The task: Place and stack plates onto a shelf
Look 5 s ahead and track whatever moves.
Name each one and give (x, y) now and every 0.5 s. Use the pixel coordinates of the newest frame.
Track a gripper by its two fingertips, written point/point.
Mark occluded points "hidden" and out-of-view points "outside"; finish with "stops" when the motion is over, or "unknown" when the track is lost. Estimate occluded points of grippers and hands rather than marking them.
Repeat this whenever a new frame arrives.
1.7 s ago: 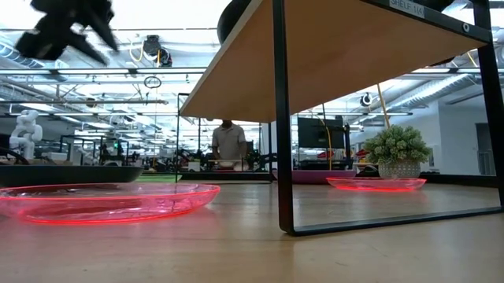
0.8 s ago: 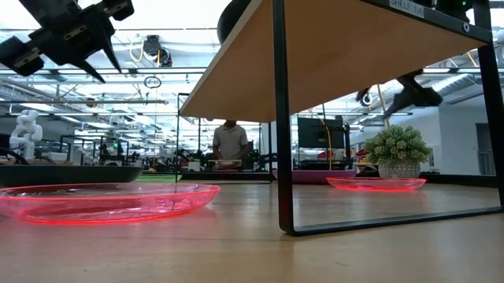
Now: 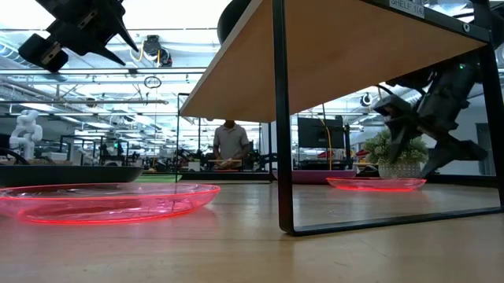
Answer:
translucent pink plate: (376, 184) (386, 184) (396, 185) (396, 185) (389, 185) (379, 181) hidden hidden hidden hidden (242, 58)
robot's left gripper: (125, 64)/(137, 51) (124, 65)/(136, 51) (124, 65)/(135, 52) (124, 65)/(135, 51) (125, 64)/(136, 50) (128, 81)/(140, 68) (132, 87)/(144, 74) (129, 90)/(141, 77) (136, 99)/(147, 89) (141, 99)/(153, 89) (142, 99)/(153, 89)
robot's right gripper: (392, 167)/(419, 183) (391, 154)/(413, 167) (412, 166)/(435, 173) (422, 187)/(445, 196) (424, 190)/(433, 194) (413, 179)/(413, 179) (389, 137)/(389, 137) (372, 98)/(372, 98) (341, 62)/(341, 62) (302, 65)/(302, 65) (280, 80)/(280, 80)

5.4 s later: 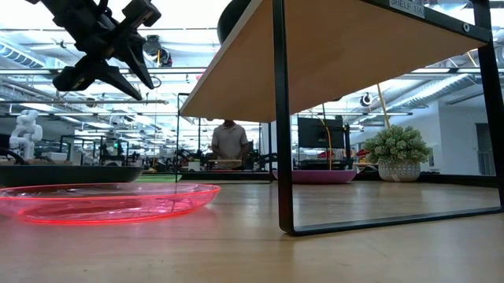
robot's left gripper: (142, 99)/(153, 89) (143, 99)/(153, 89) (147, 94)/(157, 83) (140, 92)/(151, 79) (105, 78)/(118, 53) (74, 102)/(99, 71) (65, 148)/(93, 125) (66, 177)/(95, 158) (59, 194)/(90, 177) (61, 202)/(91, 187) (70, 202)/(88, 192)
robot's right gripper: (276, 95)/(276, 95) (280, 103)/(280, 103) (278, 101)/(283, 106) (285, 83)/(292, 92) (297, 63)/(304, 73) (309, 34)/(313, 46) (325, 2)/(327, 16) outside/(331, 10) stops

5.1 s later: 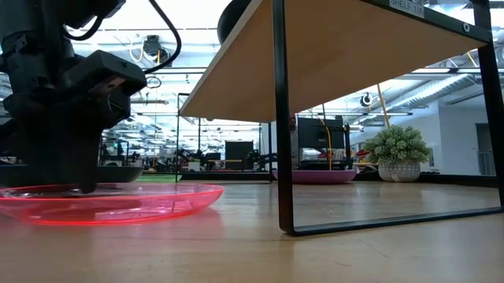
translucent pink plate: (107, 204) (122, 198) (115, 128) (92, 54) (107, 11) (142, 1) (185, 7) (223, 21) (237, 37) (241, 59) hidden
robot's left gripper: (72, 201)/(86, 193) (78, 198)/(79, 198) (66, 149)/(67, 148) (47, 74)/(47, 73) (51, 23)/(51, 23) outside (163, 13)/(163, 13) (184, 27)/(184, 27) (209, 41)/(209, 41) (210, 65)/(211, 65) (212, 78)/(212, 78)
robot's right gripper: outside/(331, 12) outside/(331, 12) outside/(332, 13) outside/(332, 14) (333, 1)/(333, 15) (334, 3)/(334, 17) (331, 3)/(333, 17) (325, 6)/(328, 20) (327, 9)/(330, 22) (329, 12)/(332, 25) (332, 16)/(334, 28)

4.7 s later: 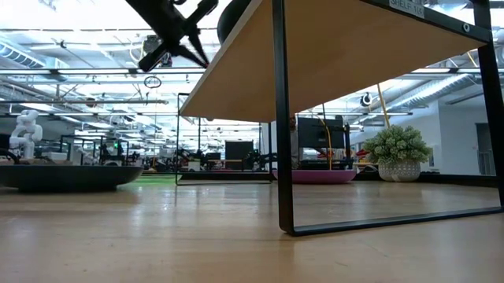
robot's left gripper: (213, 70)/(213, 70) (213, 80)/(213, 79) (207, 83)/(207, 83) (204, 85)/(208, 82) (201, 87)/(206, 83) (200, 73)/(206, 69) (197, 50)/(202, 43) (189, 33)/(193, 26) (180, 19)/(183, 11) outside (80, 5)/outside
robot's right gripper: (331, 15)/(333, 27) (332, 17)/(334, 29) (331, 21)/(334, 32) (332, 22)/(334, 33) (335, 26)/(338, 37) (337, 28)/(340, 39) (339, 17)/(343, 30) (350, 5)/(355, 21) outside/(417, 11) outside/(431, 8) (444, 3)/(444, 24)

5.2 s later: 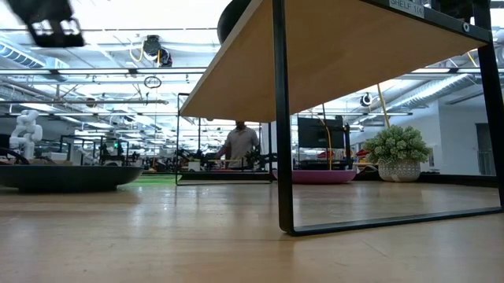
purple plate: hidden hidden hidden hidden hidden hidden (79, 0) (113, 1) (155, 1) (185, 3) (197, 5)
robot's left gripper: (19, 22)/(9, 6) outside outside outside outside outside (44, 12)/(44, 10) outside (145, 8)/(145, 7) (168, 17)/(168, 16) (170, 17)/(171, 16)
robot's right gripper: (440, 6)/(440, 27) (440, 2)/(441, 23) (441, 1)/(442, 23) (440, 1)/(442, 23) (429, 6)/(433, 26) (380, 5)/(387, 21) outside outside outside outside (277, 8)/(278, 9)

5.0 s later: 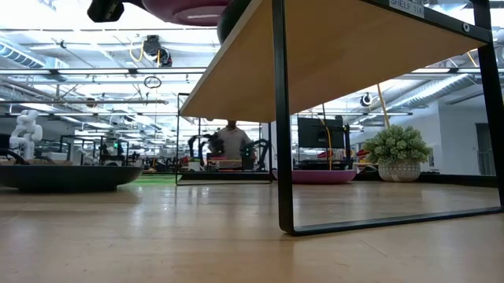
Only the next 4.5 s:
purple plate: (197, 5) (203, 2) (213, 1) (227, 0) (240, 0) hidden hidden hidden (264, 2) (263, 3)
robot's left gripper: (170, 17)/(171, 16) (176, 12)/(177, 11) (183, 5)/(184, 4) outside outside outside (191, 5)/outside (186, 11)/outside (183, 14)/outside (182, 16)/outside
robot's right gripper: (277, 8)/(278, 9) (275, 7)/(278, 12) (274, 9)/(279, 17) (279, 15)/(280, 16) (318, 7)/(318, 7) outside outside (338, 25)/(339, 26) (340, 50)/(341, 51) (341, 51)/(344, 55)

